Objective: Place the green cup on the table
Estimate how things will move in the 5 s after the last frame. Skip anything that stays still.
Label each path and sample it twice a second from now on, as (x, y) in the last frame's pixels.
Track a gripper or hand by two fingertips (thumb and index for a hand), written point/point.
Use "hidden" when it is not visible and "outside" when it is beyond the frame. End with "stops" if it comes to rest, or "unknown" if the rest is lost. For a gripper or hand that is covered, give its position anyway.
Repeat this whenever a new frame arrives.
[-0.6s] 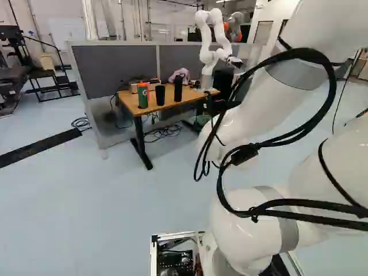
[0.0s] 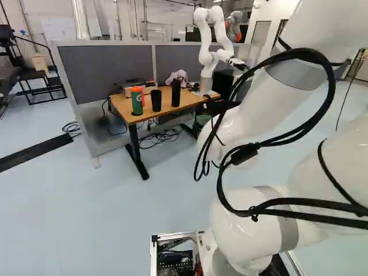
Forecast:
green cup: (204, 125) (204, 124) (204, 124) (200, 118) (194, 112) (188, 107) (181, 103) (176, 101) (175, 103) (175, 109) (174, 112)
robot gripper: (195, 125)/(211, 121) (195, 124)/(211, 120) (194, 123)/(211, 120) (191, 119)/(207, 115) (185, 112)/(201, 108) (178, 105)/(194, 103) (173, 101)/(188, 98) (168, 99)/(183, 96) (167, 101)/(181, 98) (167, 107)/(181, 104) (166, 111)/(181, 107)

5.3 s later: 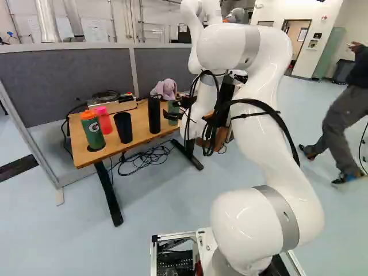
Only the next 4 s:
robot gripper: (164, 112)/(183, 106) (164, 112)/(183, 107) (164, 112)/(184, 107) (165, 114)/(185, 109) (166, 117)/(187, 110) (168, 117)/(190, 111) (174, 119)/(196, 112) (180, 120)/(202, 114) (186, 123)/(208, 117)
passerby's hand: (351, 43)/(348, 47) (348, 60)/(345, 65) (344, 77)/(343, 82) (342, 87)/(341, 93) outside outside outside outside outside

